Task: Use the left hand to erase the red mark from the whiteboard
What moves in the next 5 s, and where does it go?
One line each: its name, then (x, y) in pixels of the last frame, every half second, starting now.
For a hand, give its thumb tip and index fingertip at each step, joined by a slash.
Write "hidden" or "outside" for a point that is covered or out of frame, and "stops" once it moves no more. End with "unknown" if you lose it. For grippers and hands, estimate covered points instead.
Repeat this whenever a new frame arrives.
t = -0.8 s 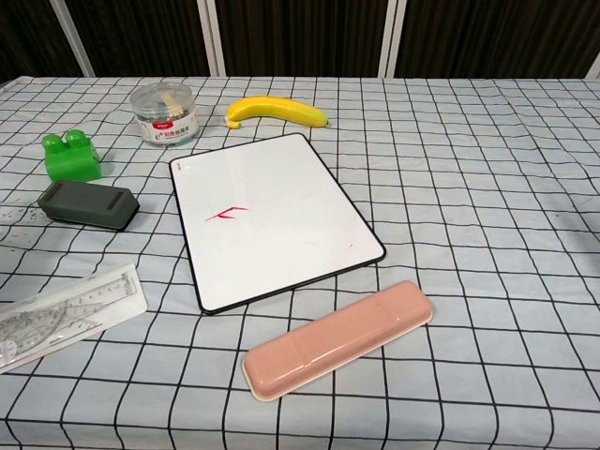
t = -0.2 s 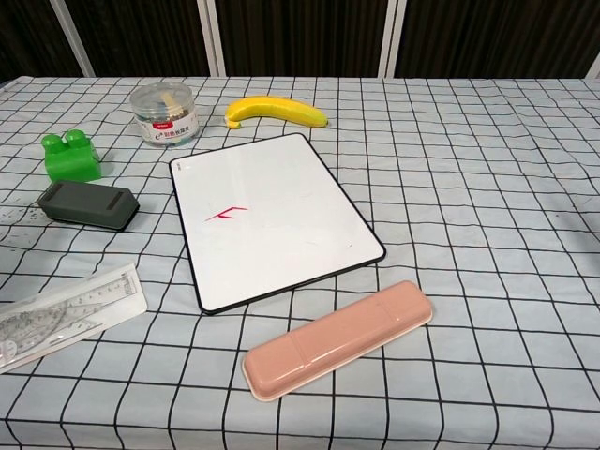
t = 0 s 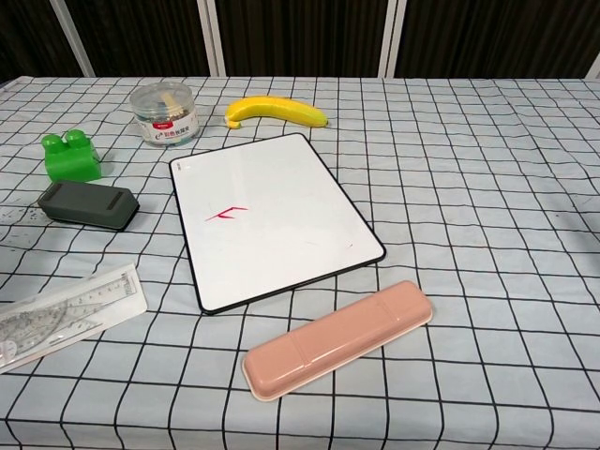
dark gray whiteboard eraser: (89, 204) (89, 204) (89, 204) (89, 204) (89, 204) (89, 204) (90, 204) (97, 173) (139, 134) (217, 146) (253, 191)
left robot hand: outside outside outside outside (50, 205)/(79, 161) (65, 215)/(90, 176) (74, 218)/(96, 184) (83, 186)/(99, 153) (128, 148)/(139, 114) (207, 158)/(217, 127) (240, 202)/(253, 171)

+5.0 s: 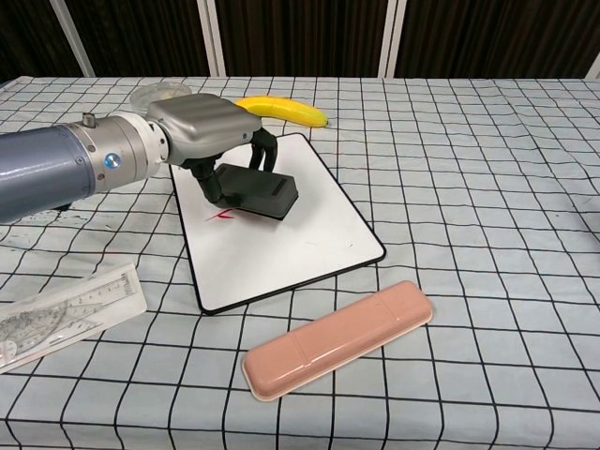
dark gray whiteboard eraser: (253, 191) (249, 194) (242, 200) (221, 205) (229, 191) (206, 161) (106, 148) (19, 172) (27, 203) (43, 217) (43, 219)
left robot hand: (240, 202)/(253, 171) (236, 205)/(252, 174) (228, 212)/(246, 181) (206, 219)/(225, 186) (216, 204)/(233, 172) (194, 174)/(210, 141) (90, 165)/(107, 125) (7, 190)/(18, 148) (17, 220)/(29, 182) (23, 227)/(60, 170) outside

